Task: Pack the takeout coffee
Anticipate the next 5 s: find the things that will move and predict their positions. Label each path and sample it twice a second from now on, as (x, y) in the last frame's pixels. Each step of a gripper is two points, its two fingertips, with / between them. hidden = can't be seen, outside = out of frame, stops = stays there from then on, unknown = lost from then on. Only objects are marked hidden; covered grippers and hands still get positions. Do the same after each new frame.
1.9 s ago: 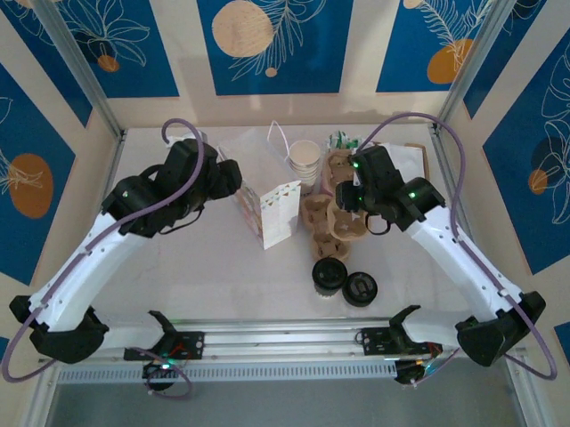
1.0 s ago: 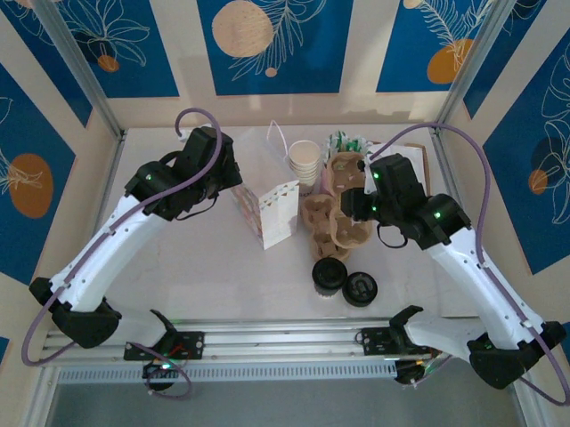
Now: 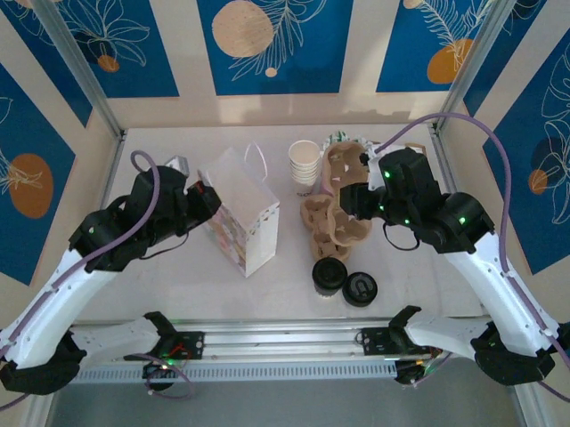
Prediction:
patterned paper bag: (240, 211) (240, 215) (239, 219) (238, 220) (238, 220) (237, 220) (237, 221) (239, 221) (243, 223) (244, 225) (247, 226)
brown pulp cup carrier: (347, 194) (307, 186) (266, 178) (236, 165) (222, 163) (214, 172) (222, 185) (230, 191) (237, 198) (240, 204) (242, 207)
robot's left gripper: (217, 197)/(218, 197) (199, 220)/(224, 207) (150, 203)/(190, 200) (140, 166)/(176, 160) (158, 161)/(175, 148) (160, 165)/(179, 154) (161, 173)/(180, 162) (166, 178)/(182, 170) (174, 181)/(187, 174) (176, 183)/(190, 176) (186, 191)/(199, 184)
robot's right gripper: (343, 194)/(354, 192) (322, 193)/(333, 189) (272, 187)/(282, 178) (238, 172)/(247, 163) (219, 170)/(227, 161) (212, 179)/(220, 171) (222, 192)/(230, 184) (227, 195)/(235, 187) (234, 198)/(242, 190) (237, 205)/(245, 197) (240, 207)/(248, 200)

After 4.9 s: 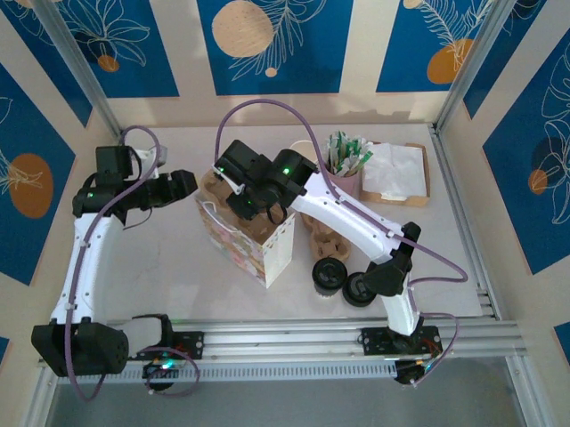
patterned paper bag: (247, 226) (248, 227) (249, 228) (250, 228) (253, 231) stops
brown pulp cup carrier: (242, 206) (243, 207) (244, 208) (245, 211) (248, 217) (249, 220) stops
robot's left gripper: (185, 189)/(199, 183) (188, 193)/(201, 187) (191, 199)/(203, 193) (189, 198)/(202, 190) (192, 196)/(205, 188) (193, 198)/(206, 190) stops
robot's right gripper: (240, 206)/(247, 199) (241, 208)/(248, 200) (241, 208)/(249, 201) (244, 212)/(251, 205) (247, 217)/(255, 210) (247, 219)/(254, 212) stops

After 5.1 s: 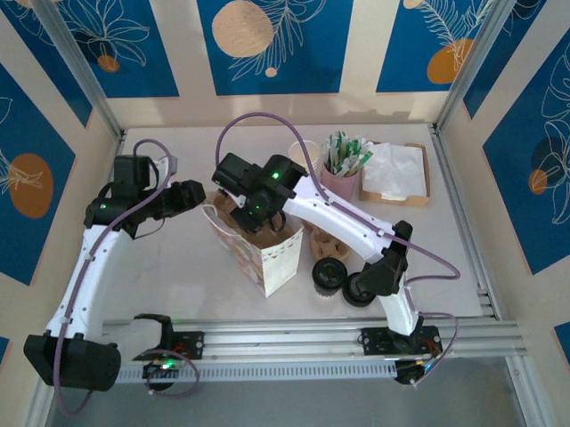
brown pulp cup carrier: (251, 223) (251, 224) (251, 224) (255, 226) (256, 229) (256, 229) (256, 229) (260, 235) (262, 238) (261, 240) (262, 243)
robot's left gripper: (194, 199)/(205, 194) (195, 198)/(206, 193) (195, 200)/(206, 194) (199, 200)/(211, 194) (200, 201)/(212, 195) (199, 201)/(212, 194) (196, 201)/(209, 194) (201, 202)/(214, 195) (202, 202)/(215, 196) stops
robot's right gripper: (249, 223)/(256, 216) (249, 223)/(256, 217) (250, 222)/(257, 216) (255, 225)/(262, 219) (258, 230)/(265, 225) (257, 230)/(265, 224) (259, 231)/(266, 225) (261, 237)/(268, 231) (264, 241)/(271, 235) (262, 245)/(269, 239) (263, 250)/(271, 244)

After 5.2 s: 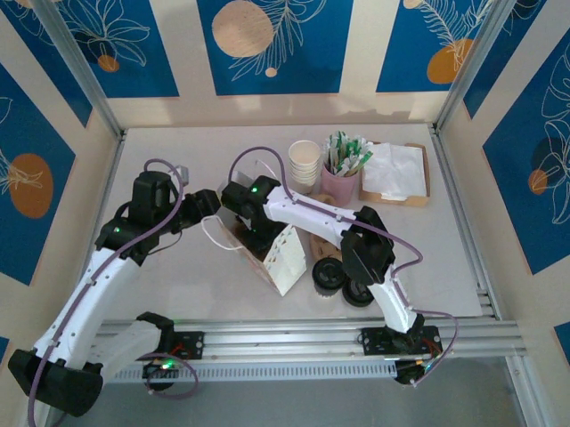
robot's left gripper: (205, 206)/(219, 200) (205, 207)/(218, 201) (199, 203)/(214, 198) (197, 200)/(213, 196) (195, 204)/(211, 199) (195, 206)/(212, 201) (196, 206)/(213, 201) (196, 206)/(212, 201) (190, 205)/(209, 200) (177, 207)/(200, 201) (183, 225)/(195, 221)
robot's right gripper: (264, 251)/(272, 245) (257, 247)/(271, 237) (247, 236)/(266, 225) (245, 229)/(264, 218) (248, 231)/(266, 220) (254, 229)/(266, 222) (259, 228)/(265, 224) (256, 221)/(263, 217) (261, 211)/(277, 201) (318, 207)/(345, 198) (321, 245)/(338, 241)

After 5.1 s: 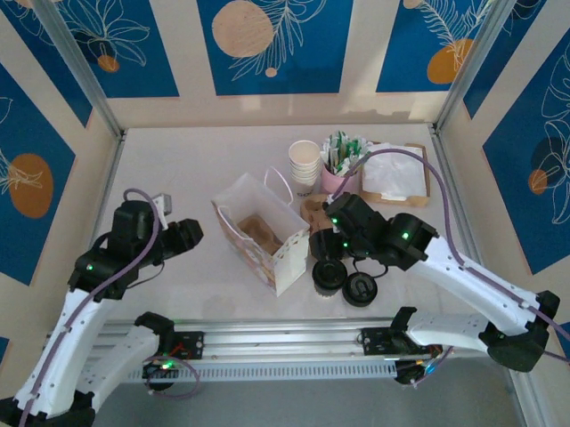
coffee cup with black lid: (329, 277) (329, 277) (329, 277) (329, 277) (329, 277) (329, 277) (328, 277) (327, 277) (327, 274) (329, 267) (326, 250)
robot's left gripper: (189, 233)/(201, 228) (205, 237)/(215, 232) (210, 229)/(221, 223) (220, 217)/(230, 210) (216, 210)/(227, 203) (201, 220)/(215, 214) (198, 224)/(213, 217) (197, 227)/(212, 220) (197, 227)/(212, 220) (194, 224)/(209, 217) (187, 186)/(203, 180)
robot's right gripper: (315, 244)/(332, 240) (283, 253)/(300, 245) (299, 253)/(320, 248) (330, 274)/(358, 270) (320, 277)/(348, 270) (320, 275)/(348, 270) (318, 276)/(344, 270) (316, 275)/(342, 268) (318, 275)/(344, 268) (324, 273)/(347, 267) (336, 247)/(358, 241)

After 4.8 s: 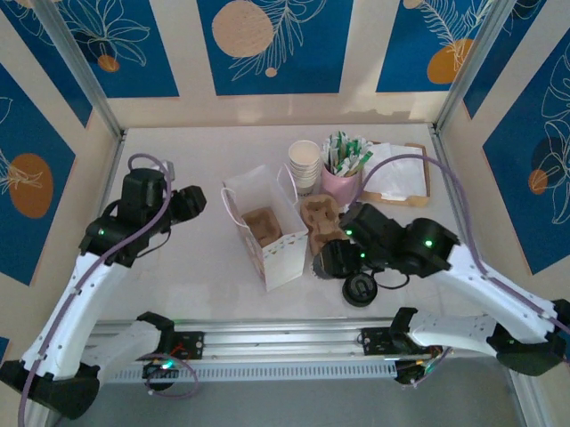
patterned paper bag: (266, 227) (266, 227) (266, 227) (267, 228) (266, 237) (270, 242) (269, 242) (267, 245) stops
brown pulp cup carrier: (265, 235) (265, 235) (265, 235) (265, 236) (265, 244) (266, 256) stops
coffee cup with black lid: (330, 262) (320, 231) (310, 200) (279, 189) (273, 200) (265, 213) (266, 211) (267, 211) (265, 217) (259, 225) (261, 227)
robot's left gripper: (185, 201)/(201, 195) (196, 170)/(207, 162) (226, 169)/(235, 161) (237, 190)/(246, 184) (231, 209)/(241, 204) (226, 222)/(236, 216) (220, 227)/(231, 221) (217, 230)/(229, 224) stops
robot's right gripper: (329, 259)/(352, 254) (347, 235)/(369, 226) (316, 206)/(338, 194) (279, 194)/(303, 182) (267, 204)/(290, 191) (258, 221)/(278, 206) (258, 222)/(278, 206) (265, 217)/(285, 197) (259, 218)/(278, 195) (254, 233)/(270, 209) (255, 235)/(270, 213)

